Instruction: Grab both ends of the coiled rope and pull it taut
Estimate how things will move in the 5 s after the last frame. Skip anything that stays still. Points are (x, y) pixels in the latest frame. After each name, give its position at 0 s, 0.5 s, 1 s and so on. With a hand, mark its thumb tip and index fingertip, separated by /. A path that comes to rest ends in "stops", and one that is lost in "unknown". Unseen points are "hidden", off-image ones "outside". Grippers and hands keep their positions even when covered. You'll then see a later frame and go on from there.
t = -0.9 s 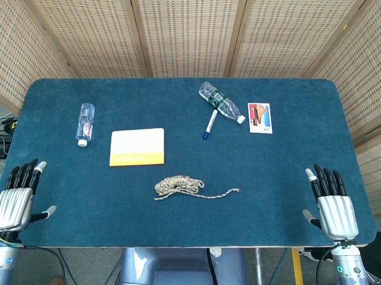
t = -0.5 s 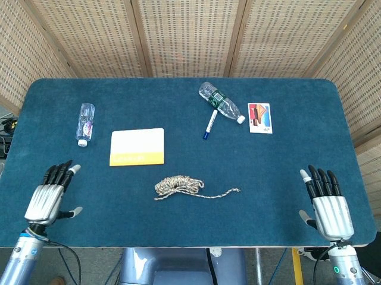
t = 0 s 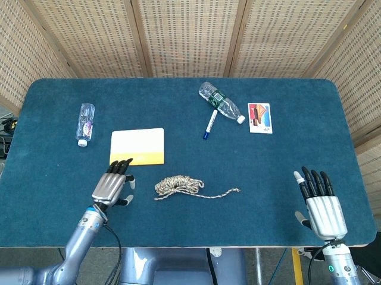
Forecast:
left hand: (132, 197)/(133, 187) (147, 199)/(148, 192) (152, 202)/(154, 195) (154, 202)/(156, 196) (155, 202)/(157, 196) (156, 201)/(157, 197) (155, 199)/(156, 196) (151, 195)/(152, 192) (149, 191)/(150, 188) (151, 189)/(152, 187) (154, 190)/(155, 187)
right hand: (296, 213)/(296, 173) (295, 215)/(293, 174) (294, 215)/(292, 175) (294, 215)/(292, 175) (295, 216)/(292, 175) (295, 216)/(292, 176) (295, 216)/(292, 175) (294, 215)/(291, 174) (278, 216)/(272, 182) (254, 214)/(245, 190) (235, 211)/(225, 192)

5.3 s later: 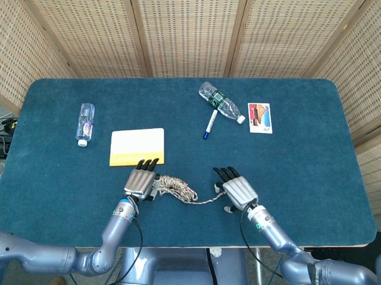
left hand: (156, 190)/(157, 188) (158, 191)/(159, 188) (158, 191)/(159, 188) (158, 191)/(159, 189) (158, 191)/(159, 189) (158, 192)/(159, 189) (158, 192)/(159, 189) (157, 191)/(157, 189) (151, 189)/(151, 187) (138, 185)/(139, 182) (120, 178)/(122, 176)
right hand: (226, 208)/(217, 192) (216, 204)/(211, 193) (214, 203)/(212, 196) (216, 206)/(214, 201) (218, 208)/(214, 202) (216, 208)/(213, 204) (216, 207)/(214, 205) (217, 205)/(215, 203) (224, 200)/(223, 197) (241, 193)/(239, 190) (258, 188)/(257, 185)

